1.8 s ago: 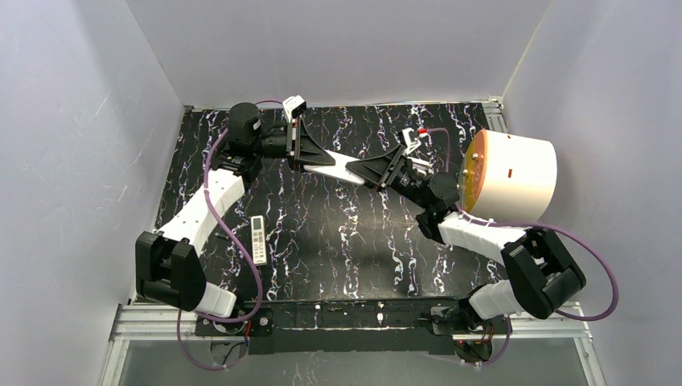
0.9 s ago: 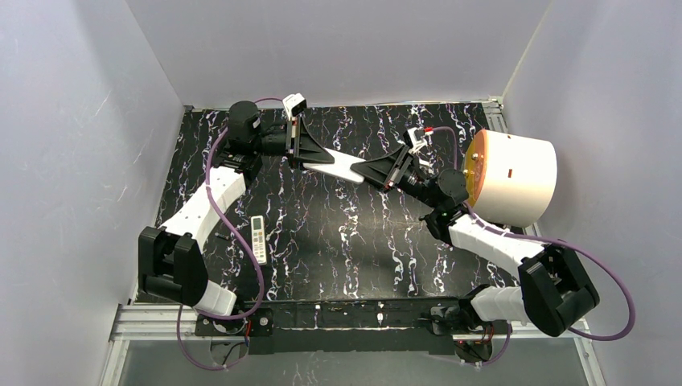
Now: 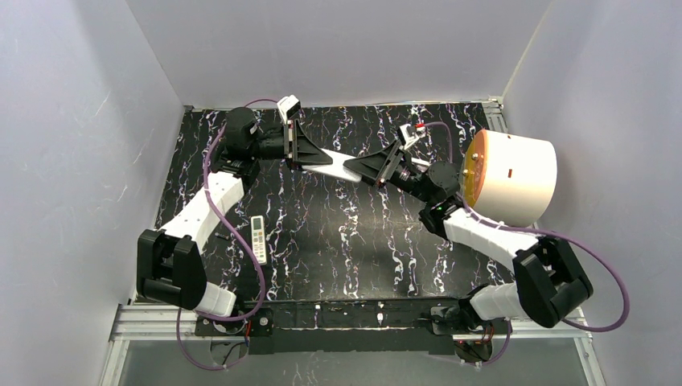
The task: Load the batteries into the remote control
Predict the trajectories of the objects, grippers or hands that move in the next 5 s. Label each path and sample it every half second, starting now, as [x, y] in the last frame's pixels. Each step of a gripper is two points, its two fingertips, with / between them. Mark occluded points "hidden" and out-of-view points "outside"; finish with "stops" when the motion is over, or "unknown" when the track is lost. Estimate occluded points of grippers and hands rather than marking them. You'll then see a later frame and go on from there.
grey and white calculator-style remote: [335, 165] [328, 180] [325, 188] [322, 195] [320, 197] [319, 181] hidden hidden hidden hidden [358, 186]
robot's left gripper: [333, 162]/[333, 160] [326, 176]/[325, 175] [324, 183]/[324, 184] [321, 191]/[321, 192] [317, 194]/[320, 199] [283, 178]/[306, 179] [248, 195]/[278, 186] [244, 205]/[274, 195] [240, 216]/[270, 204] [239, 228]/[269, 216] [244, 245]/[269, 233]
robot's right gripper: [345, 161]/[344, 165] [348, 175]/[350, 169] [338, 195]/[341, 187] [332, 201]/[333, 197] [327, 207]/[328, 205] [331, 187]/[333, 185] [354, 187]/[358, 186] [367, 186]/[370, 184] [363, 190]/[368, 188] [347, 199]/[365, 191] [338, 192]/[359, 187]

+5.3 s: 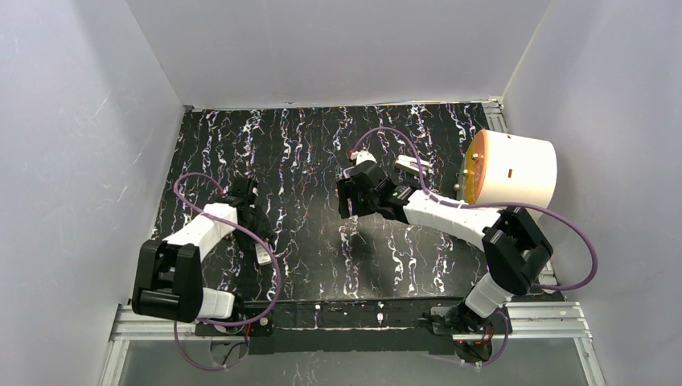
slim white remote control: [260, 241] [278, 217] [297, 185] [312, 157] [314, 161] [313, 169] [306, 179] [302, 186] [304, 183] [310, 171] [310, 164]
robot's left gripper: [255, 248]/[268, 241] [260, 245]/[269, 240] [301, 183]/[307, 180] [314, 164]/[317, 162] [316, 165]/[318, 163] [300, 162]/[312, 158] [296, 180]/[308, 174] [307, 189]/[311, 186] [309, 184]/[311, 183] [304, 166]/[305, 164] [304, 160]/[305, 158]
robot's right gripper: [340, 210]/[360, 205] [335, 208]/[354, 204] [314, 200]/[326, 199] [310, 182]/[309, 180] [304, 178]/[303, 177] [308, 190]/[313, 185] [319, 207]/[326, 198] [317, 210]/[323, 201] [311, 219]/[325, 199] [332, 168]/[345, 167] [320, 163]/[322, 171]

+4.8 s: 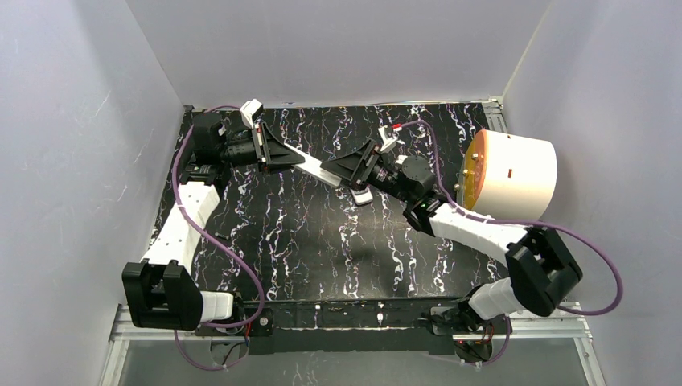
slim white remote control: [310, 164] [311, 164] [311, 164] [310, 163] [309, 162] [309, 164] [309, 166] [309, 168] [306, 171] [293, 180] [270, 195]
small white battery cover: [329, 177] [330, 176] [330, 177] [329, 175] [329, 174] [329, 174] [329, 174] [328, 178] [327, 176] [329, 178] [328, 197]
robot's left gripper: [304, 161]/[305, 158] [304, 160]/[304, 157] [305, 159]/[305, 157] [302, 158]/[302, 155] [301, 158]/[302, 156] [301, 160]/[302, 157] [300, 161]/[301, 158] [300, 163]/[301, 161] [298, 166]/[300, 163] [291, 176]/[294, 174] [262, 193]/[266, 191]
robot's right gripper: [322, 163]/[327, 171] [319, 166]/[320, 169] [322, 168]/[322, 169] [317, 164]/[319, 171] [324, 163]/[328, 172] [333, 171]/[341, 179] [335, 176]/[338, 179] [331, 177]/[333, 180] [336, 177]/[336, 177] [337, 171]/[337, 171] [330, 205]/[330, 205]

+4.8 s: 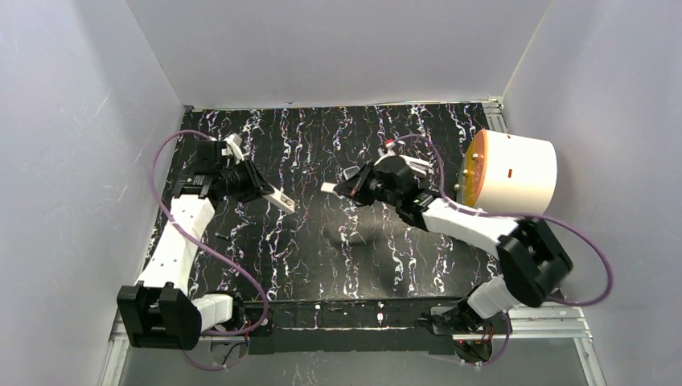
slim white remote control: [272, 194] [266, 197] [271, 199] [288, 196] [300, 196] [298, 194] [296, 175] [294, 165] [292, 168] [282, 182] [278, 190]
small white battery cover: [331, 189] [322, 213] stops
robot's left gripper: [268, 192]/[272, 190] [262, 196]/[266, 194] [267, 196]/[271, 194] [284, 190]/[287, 189] [297, 191]/[299, 192] [299, 194]/[301, 199] [294, 166]/[300, 174] [293, 154]/[297, 157] [295, 154]/[296, 154] [277, 166]/[280, 165] [272, 175]/[276, 174]
robot's right gripper: [335, 189]/[335, 189] [323, 211]/[323, 211] [325, 215]/[335, 221] [320, 206]/[337, 201] [317, 226]/[317, 210] [315, 222]/[314, 220] [302, 200]/[302, 198] [300, 193]/[300, 192] [298, 198]/[299, 192] [351, 168]/[370, 169] [413, 189]/[428, 193]

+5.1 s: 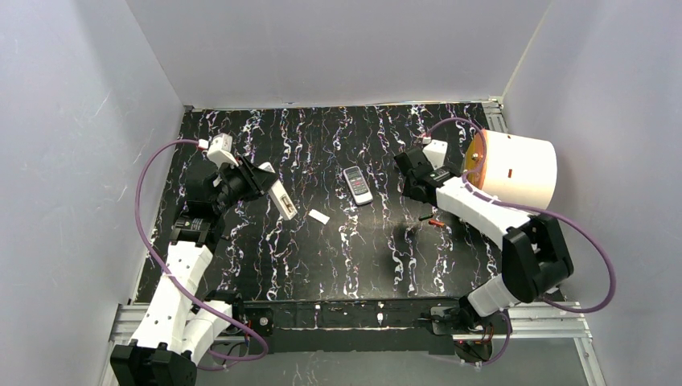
slim white remote control: [277, 191] [278, 194] [278, 195] [278, 195] [278, 195] [276, 205] [277, 211] [287, 213] [293, 215] stops
black battery: [425, 218] [425, 218] hidden hidden hidden hidden [387, 232] [387, 232] [387, 232] hidden hidden
robot's left gripper: [272, 175]/[276, 174] [273, 179]/[276, 177] [273, 179]/[277, 178] [273, 179]/[277, 178] [273, 180]/[277, 179] [271, 188]/[275, 187] [271, 195]/[275, 194] [281, 195]/[284, 195] [300, 198]/[301, 201] stops
robot's right gripper: [415, 191]/[429, 194] [428, 203]/[437, 205] [424, 210]/[432, 211] [421, 213]/[429, 215] [417, 214]/[418, 214] [387, 233]/[388, 233] [381, 216]/[393, 226] [370, 205]/[385, 195] [376, 222]/[380, 207] [384, 235]/[386, 221] [386, 235]/[387, 224]

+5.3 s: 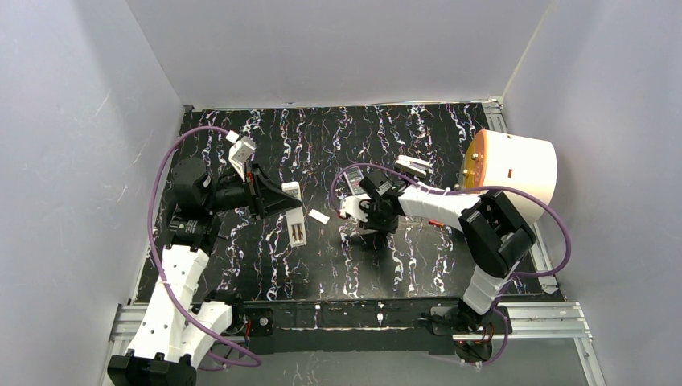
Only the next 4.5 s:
robot's right gripper: [384, 232]/[384, 228] [382, 232]/[383, 226] [375, 229]/[380, 212] [370, 182]/[386, 176] [382, 196]/[393, 204] [376, 217]/[385, 226] [380, 227]/[389, 236] [385, 228]/[389, 233] [386, 229]/[389, 232] [392, 227]/[392, 227]

